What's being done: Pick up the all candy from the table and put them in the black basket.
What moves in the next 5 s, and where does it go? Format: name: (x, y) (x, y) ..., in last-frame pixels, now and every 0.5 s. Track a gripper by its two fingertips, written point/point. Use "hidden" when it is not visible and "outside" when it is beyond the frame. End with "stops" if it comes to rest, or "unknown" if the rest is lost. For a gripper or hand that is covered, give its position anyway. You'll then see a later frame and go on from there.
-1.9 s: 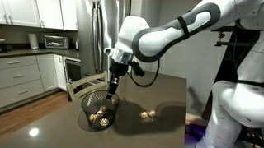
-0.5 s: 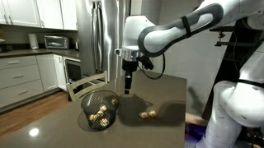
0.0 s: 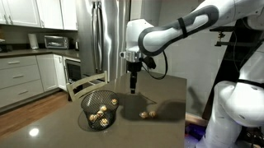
gripper: (134, 85)/(133, 93) (142, 91)/(142, 99) (149, 97)/(149, 105) (152, 102)/(151, 110) (153, 105)/(152, 112) (151, 107)/(150, 115) (151, 110)/(151, 115) (152, 112)/(151, 114) (153, 110)/(153, 111) (150, 103)/(150, 104) (149, 100)/(149, 103)

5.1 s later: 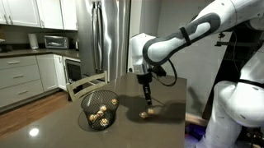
gold-wrapped round candy: (151, 111) (151, 111) (151, 111) (151, 111) (151, 111) (151, 111) (151, 111) (150, 111) (151, 110) (149, 105) (145, 98)
gripper: (149, 100)/(150, 104) (150, 99)/(151, 107) (150, 100)/(151, 108) (152, 102)/(153, 111) (152, 104)/(154, 113) (150, 104)/(151, 113) (151, 108)/(152, 114) (151, 110)/(152, 113) (152, 110)/(152, 112) (152, 104)/(152, 106) (146, 98)/(147, 99)

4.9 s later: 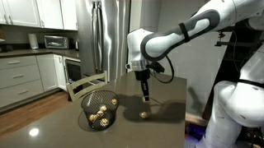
gold-wrapped round candy: (146, 99) (139, 94) (131, 91) (123, 92) (118, 94) (112, 100) (105, 109) (105, 111) stops
gripper: (147, 98)/(147, 100) (141, 94)/(141, 96) (132, 90)/(132, 92) (124, 90)/(124, 92) (119, 94)/(119, 96) (118, 93)/(118, 95) (117, 89)/(117, 96) (121, 85)/(121, 94) (132, 87)/(132, 96) (139, 91)/(139, 99) (142, 97)/(142, 105)

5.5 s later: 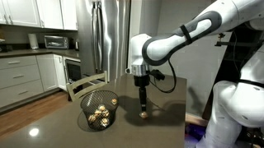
gold-wrapped round candy: (144, 115) (144, 115) (144, 115) (144, 115) (144, 115) (144, 115) (144, 115) (144, 115) (144, 109) (139, 101) (135, 94)
gripper: (144, 102)/(144, 110) (143, 106)/(143, 115) (142, 108)/(143, 118) (142, 112)/(142, 118) (142, 112)/(142, 119) (143, 111)/(144, 121) (143, 115)/(144, 120) (144, 115)/(145, 118) (145, 108)/(145, 110) (139, 100)/(140, 102) (135, 94)/(135, 96)

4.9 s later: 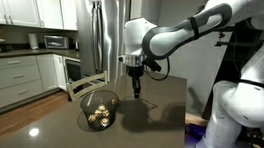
gold-wrapped round candy: (136, 95) (132, 92) (122, 88) (116, 99) (110, 110) (108, 115) stops
gripper: (136, 95)/(137, 97) (131, 91)/(132, 94) (121, 88)/(121, 90) (113, 92)/(113, 94) (112, 92)/(111, 99) (114, 86)/(113, 97) (116, 83)/(114, 93) (121, 80)/(117, 88) (126, 84)/(122, 92) (124, 85)/(120, 93) (122, 88)/(118, 96)

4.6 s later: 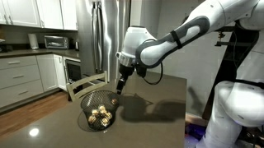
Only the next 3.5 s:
gold-wrapped round candy: (103, 112) (102, 112) (101, 113) (101, 113) (101, 113) (99, 114) (98, 115) (97, 116)
gold-wrapped round candy: (108, 116) (108, 116) (107, 116) (107, 116) (107, 116) (105, 118) (103, 119) (102, 120)
black wire mesh basket: (100, 110) (99, 110) (98, 110) (98, 110) (97, 111) (95, 112) (93, 113) (92, 113)
gripper: (123, 85)/(119, 93) (122, 88)/(118, 96) (122, 89)/(117, 96) (122, 90)/(118, 97) (122, 90)/(117, 98) (121, 94)/(116, 101) (120, 94)/(115, 101) (118, 94)/(113, 101)

